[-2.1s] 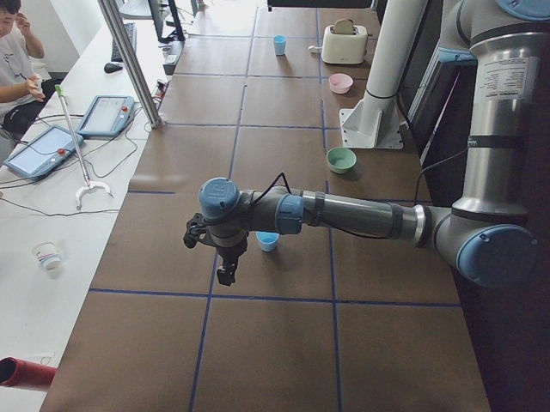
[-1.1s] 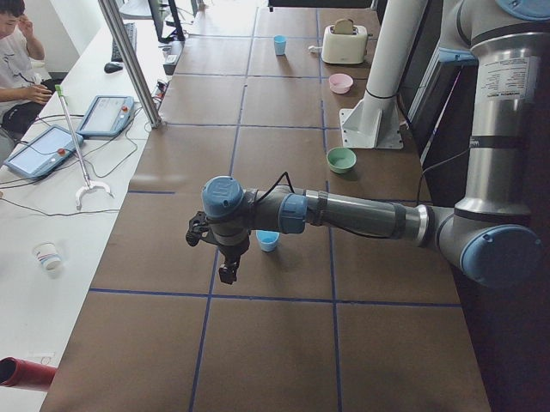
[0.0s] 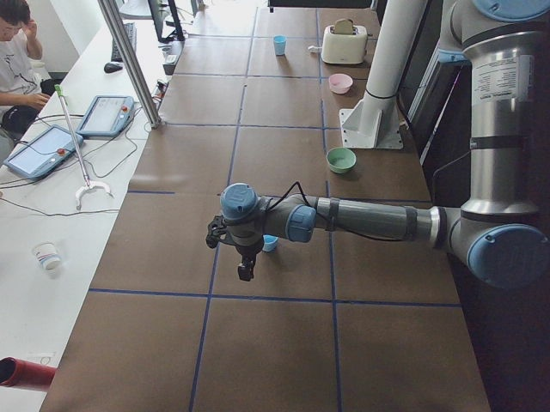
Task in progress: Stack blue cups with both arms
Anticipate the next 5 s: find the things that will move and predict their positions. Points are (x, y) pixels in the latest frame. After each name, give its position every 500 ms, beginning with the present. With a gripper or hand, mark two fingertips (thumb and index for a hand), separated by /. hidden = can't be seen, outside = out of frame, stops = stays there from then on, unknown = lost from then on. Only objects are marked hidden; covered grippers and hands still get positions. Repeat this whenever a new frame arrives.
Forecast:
light blue cup: (267, 239) (267, 239) (267, 239) (267, 239) hidden hidden hidden hidden (261, 119) stops
hand on the left: (44, 95)/(49, 101) (45, 100)/(49, 105) (46, 104)/(50, 109) (47, 107)/(50, 111) (48, 104)/(52, 109) (50, 102)/(54, 106) (49, 101)/(53, 105) (46, 101)/(49, 105) (43, 100)/(46, 105) (47, 94)/(51, 98) (52, 88)/(56, 90)
hand on the right: (23, 27)/(24, 21) outside outside outside outside outside outside outside (42, 93)/(45, 100) outside outside
robot's left gripper: (252, 273)/(260, 247) (266, 260)/(270, 235) (271, 259)/(274, 235) (269, 257)/(272, 239) (267, 242)/(267, 241) (259, 175)/(259, 174) (267, 127)/(267, 126) (261, 123)/(261, 122) (262, 123)/(262, 123) (262, 123)/(262, 118) (250, 115)/(248, 99)
robot's right gripper: (272, 11)/(271, 5) (272, 12)/(270, 6) (273, 13)/(271, 7) (273, 13)/(271, 8) (274, 14)/(272, 9) (274, 17)/(272, 12) (273, 22)/(271, 17) (273, 22)/(271, 17) (273, 23)/(272, 17) (273, 25)/(272, 20) (277, 30)/(276, 24)

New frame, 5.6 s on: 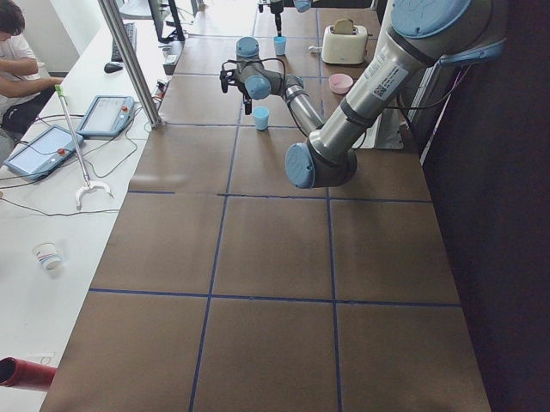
light blue cup: (279, 45) (279, 46) (274, 47) (263, 50) hidden hidden hidden hidden hidden hidden hidden
hand on the left: (58, 79)/(64, 81) (49, 66)/(54, 69) (40, 56)/(45, 60) (36, 56)/(40, 58) outside outside outside outside outside (39, 46)/(36, 42) (38, 45)/(35, 41)
robot's left gripper: (247, 114)/(246, 97) (246, 111)/(244, 93) (238, 113)/(236, 93) (241, 138)/(241, 118) (246, 161)/(246, 141) stops
robot's right gripper: (281, 37)/(280, 30) (282, 41)/(281, 37) (276, 42)/(276, 41) (262, 50)/(262, 50) (262, 76)/(262, 76) (261, 93)/(262, 93) (263, 98)/(264, 97) (263, 99)/(263, 99) (263, 101)/(263, 100) (262, 102)/(263, 98) (258, 81)/(261, 72)

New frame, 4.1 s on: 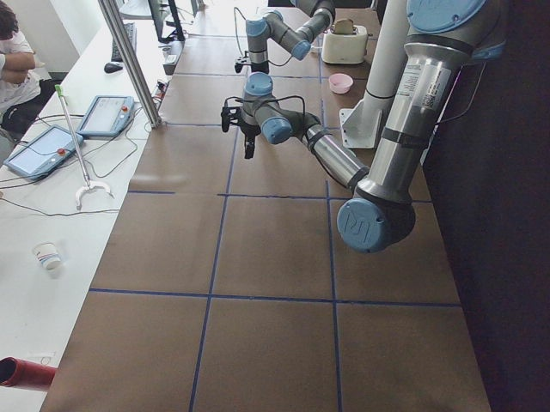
hand on the left: outside (39, 46)/(36, 42) (38, 45)/(35, 41) (37, 44)/(33, 40) outside outside outside outside outside outside (19, 87)/(24, 93)
robot's left gripper: (248, 158)/(248, 138) (248, 157)/(248, 137) (247, 163)/(248, 144) (230, 206)/(238, 185) (205, 276)/(221, 251) (216, 294)/(230, 264) (232, 297)/(239, 266) (240, 295)/(244, 263) (238, 296)/(244, 265) (239, 312)/(247, 281) (241, 315)/(249, 284)
robot's right gripper: (263, 101)/(263, 100) (261, 102)/(263, 96) (258, 76)/(261, 67) (258, 43)/(259, 34) (265, 20)/(263, 12) (270, 12)/(267, 6) stops

